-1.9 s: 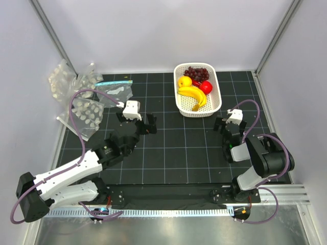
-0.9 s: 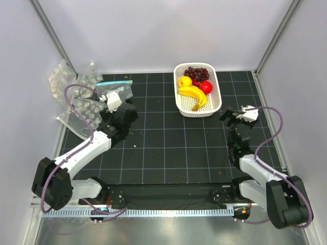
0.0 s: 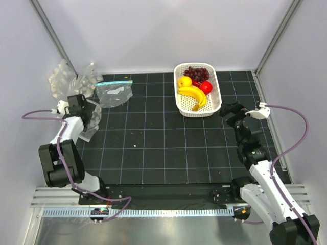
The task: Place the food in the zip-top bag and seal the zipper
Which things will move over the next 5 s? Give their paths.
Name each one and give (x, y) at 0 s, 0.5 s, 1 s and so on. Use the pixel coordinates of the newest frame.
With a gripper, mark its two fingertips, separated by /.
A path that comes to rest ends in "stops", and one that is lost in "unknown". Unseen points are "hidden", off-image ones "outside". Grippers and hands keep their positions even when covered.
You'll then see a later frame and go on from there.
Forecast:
polka-dot zip-top bag: (84, 118) (87, 120) (128, 116) (148, 116) (150, 117) (150, 117) (150, 117) (153, 115) (161, 115) (170, 117) (178, 119)
clear bag with blue zipper: (114, 93) (114, 93) (123, 88) (127, 85) stops
robot's left gripper: (87, 124)/(93, 109) (94, 123)/(96, 117) (133, 113)/(133, 113) (151, 124)/(166, 119) (122, 121)/(136, 114) (120, 129)/(133, 119) (133, 130)/(139, 124) (141, 121)/(141, 121) (151, 122)/(151, 122) (162, 126)/(162, 126) (170, 129)/(170, 129)
robot's right gripper: (223, 104)/(236, 113) (216, 108)/(229, 116) (213, 108)/(226, 115) (206, 108)/(220, 113) (173, 116)/(187, 113) (171, 126)/(185, 122) (176, 121)/(188, 118) (175, 123)/(186, 120) (176, 122)/(186, 119) (178, 120)/(190, 118) (177, 121)/(187, 119)

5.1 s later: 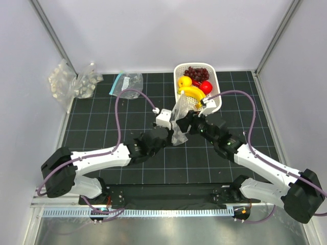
polka-dot zip-top bag: (180, 120) (183, 121) (183, 121) (183, 122) (177, 123) (173, 123) (170, 122) (173, 122) (175, 122) (174, 123) (172, 123)
robot's left gripper: (173, 130)/(173, 130) (178, 133)/(178, 133) (170, 128)/(182, 132) (163, 120)/(178, 125) (165, 121)/(165, 121) (158, 116)/(158, 116) (157, 120)/(157, 120) (165, 122)/(165, 122) (168, 124)/(168, 124) (166, 123)/(166, 123) (152, 120)/(152, 120)
robot's right gripper: (177, 121)/(187, 120) (183, 120)/(187, 120) (185, 119)/(186, 119) (185, 119)/(185, 119) (177, 121)/(187, 120) (180, 120)/(190, 119) (185, 117)/(198, 118) (189, 113)/(199, 115) (190, 113)/(194, 113) (192, 115)/(192, 115) (202, 115)/(205, 117)

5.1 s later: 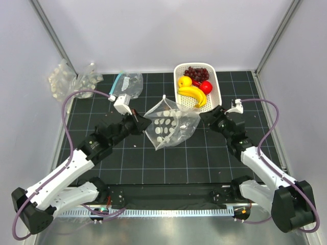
polka-dot zip-top bag: (171, 123) (151, 121) (143, 122) (146, 123) (148, 123) (149, 123) (150, 123) (151, 122) (152, 122) (148, 122) (148, 123)
yellow banana bunch: (194, 96) (194, 96) (194, 96) (194, 96) (194, 96) (193, 96) (192, 93) (193, 84) (178, 103) (181, 105) (172, 110)
round red fruit: (205, 87) (205, 87) (205, 87) (205, 87) (205, 87) hidden hidden (197, 96) (183, 100) stops
robot's left gripper: (151, 120)/(151, 120) (139, 117)/(139, 117) (145, 115)/(145, 115) (160, 124)/(160, 124) (159, 124)/(159, 124) (160, 124)/(160, 124) (159, 123)/(159, 123) (156, 121)/(156, 121) (155, 121)/(155, 121) (150, 119)/(150, 119) (154, 120)/(154, 120)
robot's right gripper: (201, 114)/(208, 119) (200, 114)/(211, 119) (198, 115)/(209, 120) (198, 115)/(210, 120) (199, 103)/(211, 110) (194, 96)/(207, 101) (200, 105)/(203, 106) (202, 95)/(205, 96) (191, 113)/(195, 113) (197, 115)/(201, 115) (187, 119)/(191, 118)

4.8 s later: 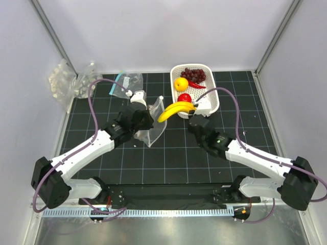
polka-dot zip-top bag: (149, 123) (148, 124) (144, 125) (145, 126) (146, 128) (147, 131) (144, 130) (141, 129) stops
yellow banana bunch: (176, 110) (166, 110) (158, 116) (154, 121) (153, 129) (151, 137) (146, 137) (142, 134) stops
robot's left gripper: (153, 120)/(153, 120) (153, 122)/(153, 122) (149, 123)/(149, 123) (153, 120)/(153, 120) (159, 123)/(159, 123) (158, 123)/(158, 123) (151, 119)/(151, 119) (146, 118)/(146, 118) (145, 118)/(145, 118) (146, 120)/(146, 120) (148, 120)/(148, 120)
robot's right gripper: (190, 118)/(194, 118) (184, 116)/(188, 116) (179, 118)/(183, 117) (171, 123)/(175, 122) (166, 126)/(169, 125) (164, 127)/(171, 123) (158, 131)/(167, 126) (155, 134)/(166, 129) (157, 132)/(163, 130) (160, 131)/(165, 129) (155, 132)/(165, 130)

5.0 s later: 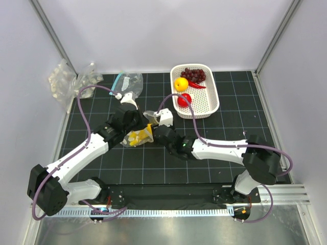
polka-dot zip-top bag: (139, 130) (140, 132) (141, 134) (142, 137) (146, 135) (167, 135) (163, 132) (158, 129) (154, 127) (136, 129) (135, 129)
yellow banana bunch: (141, 135) (141, 136) (140, 137) (140, 138) (142, 139) (169, 146) (165, 143) (160, 140) (157, 137) (128, 138) (123, 138)
robot's left gripper: (148, 120)/(148, 120) (147, 120)/(147, 120) (156, 125)/(156, 125) (160, 124)/(160, 124) (164, 124)/(164, 124) (161, 122)/(161, 122) (154, 120)/(154, 120) (149, 117)/(149, 117) (140, 116)/(140, 116) (131, 115)/(131, 115) (137, 118)/(137, 118)
robot's right gripper: (155, 133)/(165, 130) (158, 136)/(162, 135) (159, 132)/(162, 131) (158, 132)/(160, 130) (158, 132)/(163, 129) (165, 126)/(174, 122) (171, 121)/(181, 118) (165, 124)/(179, 116) (172, 117)/(185, 113) (192, 109)/(204, 110) (185, 105)/(202, 107)

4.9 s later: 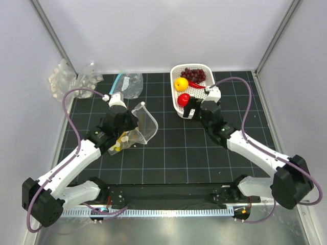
polka-dot zip-top bag: (135, 129) (135, 129) (135, 129) (135, 129) (136, 130) (137, 130) (142, 131) (150, 130) stops
yellow banana bunch: (123, 138) (123, 138) (123, 138) (123, 138) (123, 138) (124, 139) (128, 138) (141, 136) (146, 135) stops
round red fruit: (184, 100) (183, 100) (182, 99) (183, 99) (178, 107) (174, 115) (168, 121) (162, 125) (158, 134) (155, 135) (154, 135)
robot's left gripper: (137, 118)/(137, 118) (138, 119)/(138, 119) (138, 118)/(138, 118) (138, 119)/(138, 119) (139, 119)/(139, 119) (142, 121)/(142, 121) (146, 121)/(146, 121) (149, 119)/(149, 119) (151, 119)/(151, 119) (145, 118)/(145, 118) (144, 118)/(144, 118)
robot's right gripper: (186, 107)/(203, 109) (180, 96)/(196, 98) (177, 97)/(190, 99) (179, 96)/(192, 97) (184, 95)/(198, 97) (171, 110)/(184, 111) (162, 120)/(174, 118) (159, 126)/(171, 120) (149, 133)/(163, 125) (163, 117)/(181, 113) (178, 106)/(195, 104)

